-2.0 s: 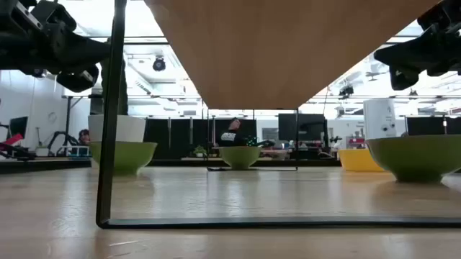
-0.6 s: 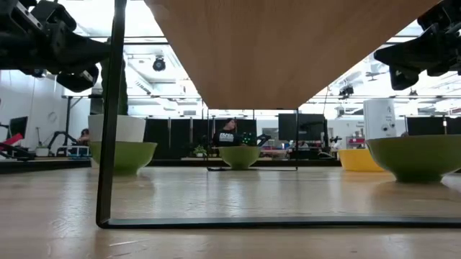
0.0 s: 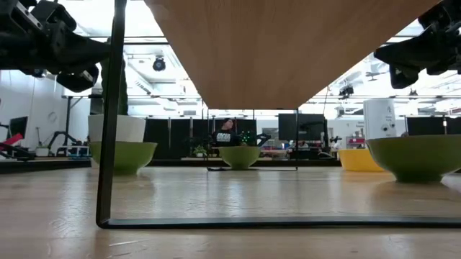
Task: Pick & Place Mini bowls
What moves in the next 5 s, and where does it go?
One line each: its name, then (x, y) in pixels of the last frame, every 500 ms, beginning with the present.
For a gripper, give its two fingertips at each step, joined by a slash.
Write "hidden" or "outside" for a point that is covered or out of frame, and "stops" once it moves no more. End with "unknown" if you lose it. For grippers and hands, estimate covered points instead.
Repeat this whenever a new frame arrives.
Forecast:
green mini bowl: (419, 158) (419, 158) (419, 158) (419, 158) (419, 158) (419, 158) (419, 158) (419, 152) (418, 135) (416, 119) (413, 91)
right gripper: (374, 52)/(374, 55) (381, 38)/(385, 43) (389, 31)/(398, 37) (401, 57)/(424, 65) (434, 91)/(451, 101) (446, 120)/(460, 126) (450, 142)/(460, 145) (451, 141)/(460, 143) (449, 125)/(456, 127) (446, 109)/(452, 112) (442, 81)/(447, 83)

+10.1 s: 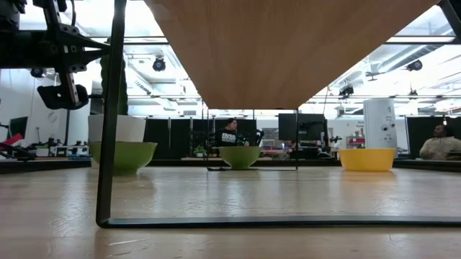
right gripper: outside outside outside (280, 117)/(290, 121) (277, 125)/(286, 133) (274, 132)/(282, 142) (268, 140)/(276, 150) (262, 143)/(271, 152) (256, 142)/(266, 152) (253, 144)/(264, 153) (256, 147)/(267, 157)

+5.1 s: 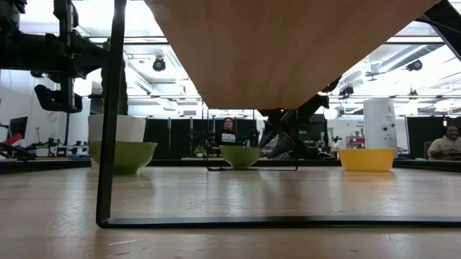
green mini bowl: (241, 157) (240, 157) (249, 151) (250, 138) (258, 117) (267, 101) hidden hidden hidden hidden hidden
right gripper: (257, 148)/(268, 158) (255, 147)/(264, 155) (261, 158)/(263, 160) (263, 144)/(265, 146) (271, 122)/(273, 124) (279, 105)/(281, 107) outside outside outside outside outside

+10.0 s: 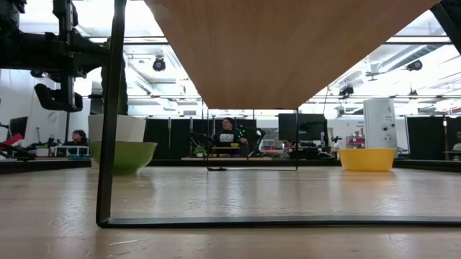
left gripper: (115, 52)/(115, 56) (115, 52)/(115, 56) (115, 52)/(115, 56) (115, 52)/(115, 56) (115, 52)/(115, 56) (115, 49)/(115, 54) (116, 29)/(116, 41) (122, 20)/(123, 36) (127, 49)/(125, 62) (120, 98)/(109, 106) (123, 129)/(112, 132)

